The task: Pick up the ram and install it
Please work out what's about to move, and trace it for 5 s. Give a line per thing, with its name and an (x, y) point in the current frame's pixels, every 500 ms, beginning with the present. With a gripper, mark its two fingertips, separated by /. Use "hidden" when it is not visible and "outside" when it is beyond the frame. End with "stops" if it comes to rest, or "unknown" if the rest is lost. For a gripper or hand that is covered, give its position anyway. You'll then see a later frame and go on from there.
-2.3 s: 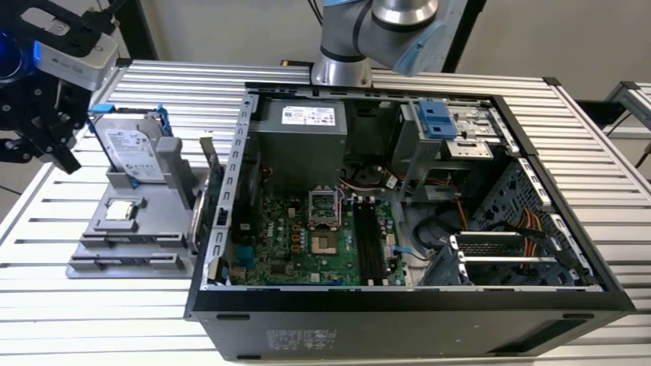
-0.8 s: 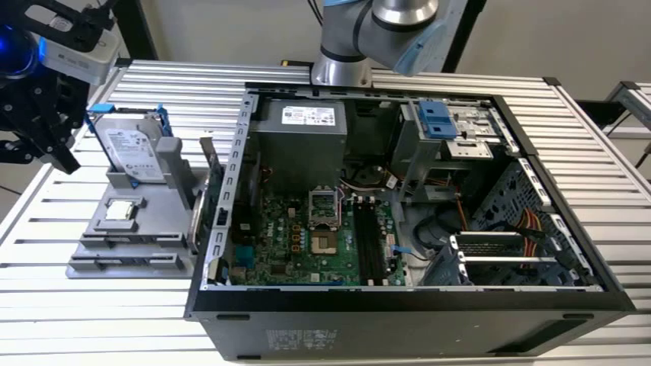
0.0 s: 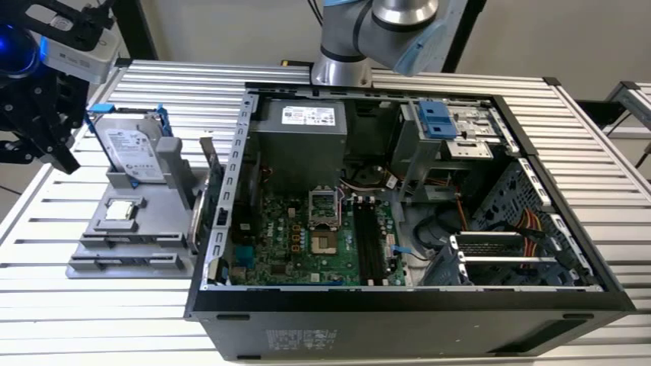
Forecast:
gripper: (67, 166)/(67, 166) (67, 166)/(67, 166) (68, 165)/(68, 165) (71, 166)/(71, 166) (78, 166)/(78, 166) stops

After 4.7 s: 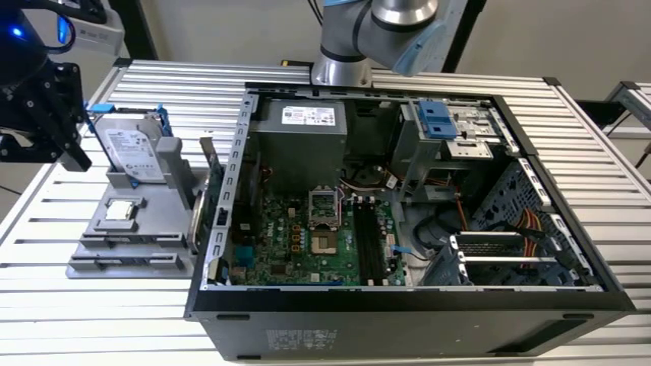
gripper: (79, 166)/(79, 166) (79, 166)/(79, 166) (79, 166)/(79, 166) (79, 166)/(79, 166) (79, 166)/(79, 166) (79, 166)/(79, 166) (86, 130)/(57, 192) (86, 130)/(57, 192) (87, 131)/(58, 193) (88, 134)/(60, 196) (91, 137)/(62, 199)

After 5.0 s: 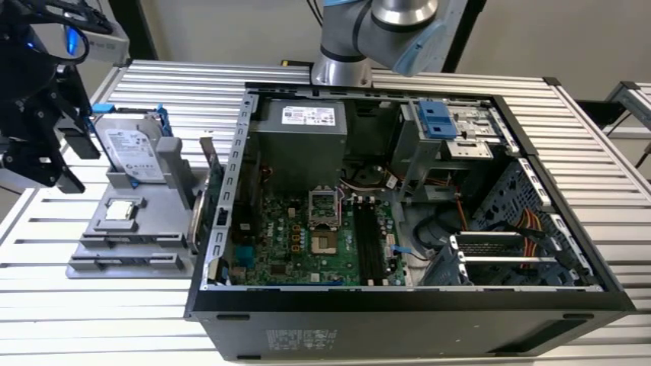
gripper: (91, 137)/(62, 199) (92, 140)/(63, 201) (93, 142)/(65, 203) (95, 146)/(67, 207) (95, 150)/(68, 212) (96, 154)/(68, 216) (97, 157)/(70, 219) (98, 159)/(71, 221) stops

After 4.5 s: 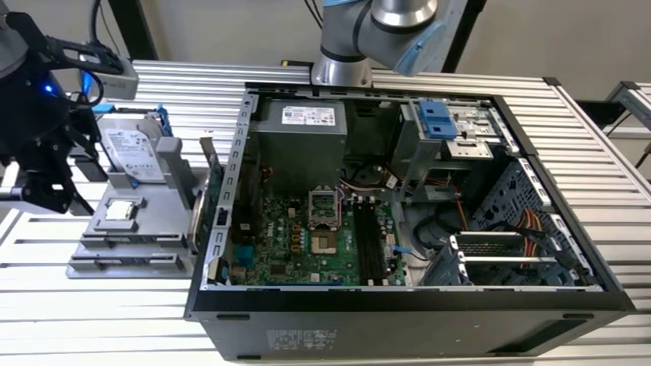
gripper: (99, 161)/(72, 222) (100, 163)/(73, 224) (100, 164)/(74, 226) (101, 166)/(75, 228) (101, 168)/(76, 230) (102, 171)/(76, 232) (103, 173)/(77, 235) (104, 176)/(79, 238) (105, 179)/(81, 240) (107, 181)/(82, 242) (108, 184)/(84, 245)

